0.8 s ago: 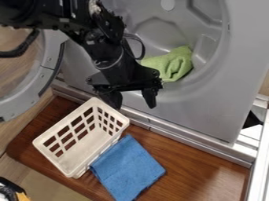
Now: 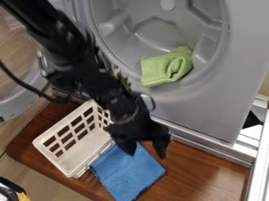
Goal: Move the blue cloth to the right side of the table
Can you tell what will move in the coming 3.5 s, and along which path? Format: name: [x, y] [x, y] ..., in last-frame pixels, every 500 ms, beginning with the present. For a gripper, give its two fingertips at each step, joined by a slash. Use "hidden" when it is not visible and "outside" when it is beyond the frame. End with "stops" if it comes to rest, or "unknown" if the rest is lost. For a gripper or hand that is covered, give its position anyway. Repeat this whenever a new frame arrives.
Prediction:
blue cloth: [127, 169] [127, 169] [127, 169] [128, 168] [136, 166] [167, 167] [200, 173] [212, 180]
white plastic basket: [81, 137] [81, 137] [78, 135] [78, 133] [76, 131] stops
black robot gripper: [132, 155]/[162, 158] [126, 170]/[155, 177] [116, 173]/[145, 179] [116, 174]/[144, 180] [125, 170]/[152, 176] [155, 171]/[184, 177] [190, 177]/[220, 187] [203, 184]/[233, 197]

